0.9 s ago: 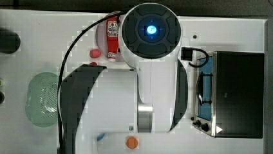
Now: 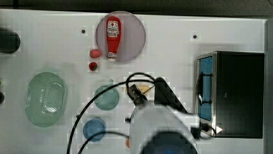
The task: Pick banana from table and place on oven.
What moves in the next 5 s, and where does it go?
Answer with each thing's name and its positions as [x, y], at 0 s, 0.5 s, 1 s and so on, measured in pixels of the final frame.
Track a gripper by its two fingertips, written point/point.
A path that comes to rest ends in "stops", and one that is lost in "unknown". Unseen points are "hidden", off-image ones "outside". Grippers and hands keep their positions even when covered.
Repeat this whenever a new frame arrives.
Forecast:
peeled toy banana: [138, 91] [138, 91] [138, 91] hidden hidden hidden hidden [195, 67] hidden hidden hidden
gripper: [154, 119]/[137, 94] [151, 111]/[140, 93] [144, 105]/[132, 90] [141, 99]/[130, 85] [141, 99]/[133, 89] [138, 91]/[133, 85] [140, 88]/[135, 81] [174, 80]/[167, 68] [244, 93]/[238, 83] [243, 107]/[233, 97] [250, 100]/[231, 84]

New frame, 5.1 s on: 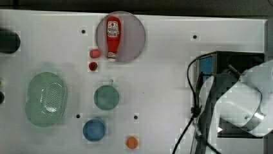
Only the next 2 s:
gripper: [246, 96]/[227, 80] [202, 90]/[182, 71] [151, 96]/[133, 71] [168, 115]/[153, 86] [168, 117]/[155, 89]

